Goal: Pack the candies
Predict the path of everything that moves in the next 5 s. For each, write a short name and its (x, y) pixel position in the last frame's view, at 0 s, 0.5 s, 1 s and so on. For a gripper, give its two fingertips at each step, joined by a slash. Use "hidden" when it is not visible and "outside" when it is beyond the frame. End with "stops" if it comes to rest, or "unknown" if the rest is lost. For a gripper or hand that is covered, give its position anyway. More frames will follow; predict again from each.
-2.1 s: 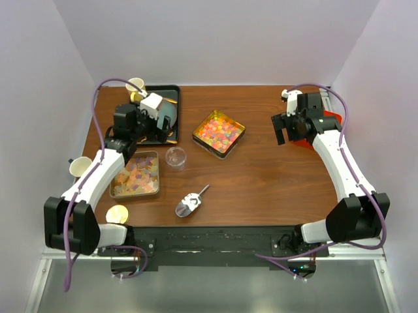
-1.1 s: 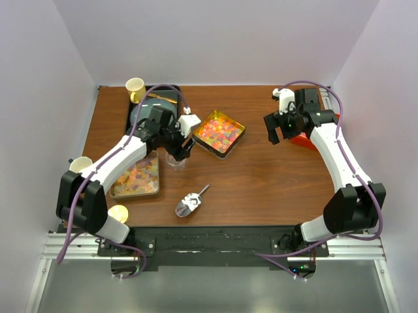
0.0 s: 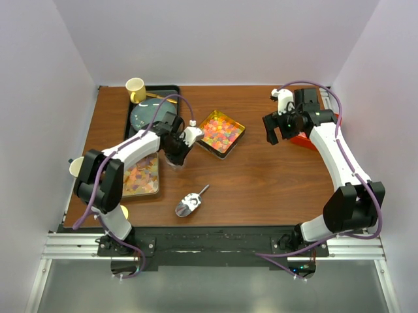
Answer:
clear glass jar: (176, 158) hidden hidden (238, 207) (240, 210) stops
metal scoop: (191, 202) (191, 202) (191, 202) (191, 202) (191, 202) (191, 202) (191, 202) (191, 203) (194, 202) (200, 192) (202, 189)
robot's left gripper: (182, 163)/(182, 164) (199, 163)/(199, 163) (226, 198)/(226, 199) (239, 211)/(239, 214) (229, 176)/(229, 191) (183, 180)/(187, 190) (185, 191)/(189, 199) (187, 197)/(188, 199) (190, 197)/(190, 197) (199, 185)/(199, 185) (200, 184)/(200, 184)
robot's right gripper: (268, 139)/(288, 130) (274, 140)/(294, 129) (282, 140)/(304, 132) (286, 143)/(309, 135) (283, 146)/(304, 137) (277, 145)/(296, 132) (276, 147)/(295, 135) (273, 150)/(292, 137) (249, 165)/(257, 147) (229, 184)/(229, 164) (221, 187)/(220, 174)

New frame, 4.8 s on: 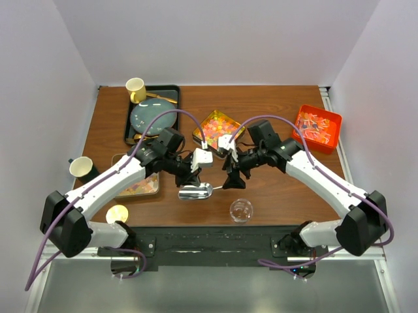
metal scoop: (201, 191) (204, 187) (204, 185) (202, 184) (202, 183) (201, 181) (202, 178) (201, 177) (215, 171) (229, 167) (234, 167)
robot's left gripper: (200, 185)/(200, 185) (202, 182)/(202, 182) (204, 179)/(204, 179) (201, 178)/(201, 178) (201, 177)/(201, 177) (199, 175)/(199, 175) (201, 172)/(201, 172) (200, 170)/(200, 170) (193, 159)/(197, 167) (163, 156)/(172, 161) (157, 165)/(165, 167)
robot's right gripper: (223, 187)/(222, 170) (219, 185)/(218, 177) (217, 184)/(217, 177) (217, 183)/(217, 176) (216, 181)/(215, 176) (215, 179)/(214, 175) (220, 189)/(217, 174) (218, 183)/(216, 173) (219, 174)/(219, 172) (244, 171)/(245, 169) (248, 172)/(249, 170)

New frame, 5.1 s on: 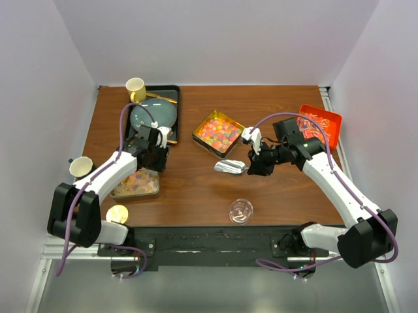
metal scoop: (235, 168) (235, 168) (244, 162) (259, 151) (259, 142) (243, 144) (241, 146) (239, 150) (234, 154) (233, 156) (233, 158)
silver tin of pastel candies: (135, 175) (143, 167) (181, 174) (216, 175) (221, 168) stops
gold tin of bright candies: (219, 134) (219, 134) (220, 132) (223, 129) (226, 126) stops
robot's left gripper: (155, 166)/(164, 168) (165, 171)/(165, 171) (195, 185)/(195, 185) (227, 192)/(227, 192) (219, 171)/(222, 182) (177, 156)/(186, 159) (179, 180)/(190, 185) (185, 184)/(197, 194) (190, 185)/(201, 195) stops
robot's right gripper: (248, 172)/(248, 170) (248, 172)/(248, 170) (253, 169)/(254, 167) (271, 157)/(272, 156) (269, 144)/(270, 142) (245, 141)/(245, 139) (251, 139)/(250, 137) (249, 143)/(248, 141) (245, 149)/(244, 147) (249, 142)/(248, 141) (243, 149)/(242, 147)

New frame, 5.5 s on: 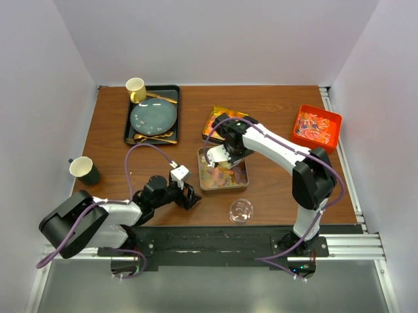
metal scoop: (233, 160) (227, 166) (219, 174) (214, 171) (208, 168) (204, 166) (207, 163) (214, 160) (237, 154) (254, 163) (260, 193)
silver tin of pastel candies: (223, 169) (223, 169) (223, 169) (218, 166) (213, 162) stops
robot's left gripper: (189, 185)/(201, 196) (197, 181)/(208, 192) (198, 180)/(209, 191) (191, 175)/(203, 184) (183, 164)/(196, 176) (168, 145)/(184, 155) (152, 136)/(171, 143) (152, 137)/(170, 144) (161, 140)/(177, 152) (168, 144)/(182, 157) (167, 145)/(181, 158)
robot's right gripper: (248, 152)/(247, 150) (244, 156)/(243, 155) (233, 165)/(232, 163) (228, 173)/(227, 171) (219, 171)/(218, 169) (218, 170)/(218, 168) (221, 169)/(221, 167) (222, 165)/(222, 163) (243, 149)/(244, 147) (271, 171)/(272, 169) (281, 193)/(281, 191)

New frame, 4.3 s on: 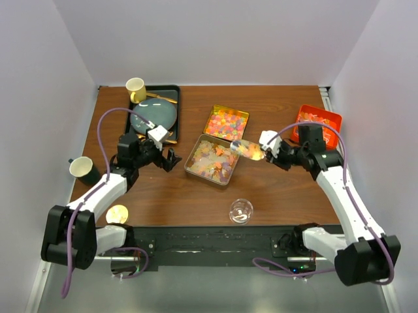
metal scoop: (252, 151) (259, 188) (262, 199) (256, 201) (252, 202) (251, 186) (231, 145) (227, 144) (227, 149) (227, 156) (218, 162)
robot's left gripper: (167, 144)/(181, 157) (168, 145)/(181, 158) (166, 144)/(180, 157) (163, 143)/(178, 155) (163, 145)/(178, 158) (175, 145)/(188, 158) (176, 155)/(188, 164) (179, 157)/(192, 167) (178, 170)/(191, 181) (185, 172)/(197, 182) (188, 169)/(200, 179)
robot's right gripper: (266, 160)/(267, 158) (279, 188)/(278, 186) (285, 193)/(284, 191) (280, 191)/(279, 189) (277, 184)/(276, 182) (275, 178)/(274, 176) (253, 142)/(252, 140) (244, 125)/(243, 123) (242, 129)/(240, 127) (238, 137)/(236, 136) (241, 152)/(240, 150)

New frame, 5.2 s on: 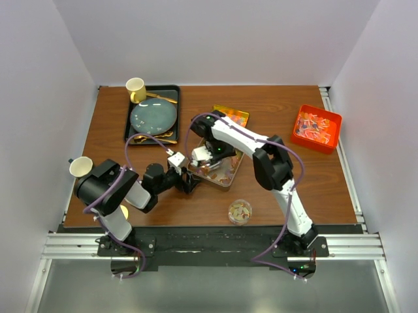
metal scoop: (212, 164) (209, 164) (205, 164) (202, 164) (208, 155) (217, 145) (236, 158) (255, 184) (256, 195) (250, 197) (248, 202)
silver tin of pastel candies: (216, 163) (214, 162) stops
robot's left gripper: (189, 169)/(201, 180) (186, 168)/(199, 177) (184, 170)/(197, 179) (182, 161)/(195, 174) (174, 153)/(188, 163) (167, 143)/(182, 153) (179, 151)/(191, 162) (178, 150)/(190, 159) (177, 148)/(190, 157) (177, 146)/(190, 155) (177, 143)/(191, 150)
robot's right gripper: (234, 154)/(233, 153) (230, 165)/(230, 163) (223, 171)/(223, 169) (220, 168)/(220, 167) (223, 165)/(223, 163) (232, 157)/(232, 155) (256, 164)/(256, 162) (279, 177)/(278, 175) stops

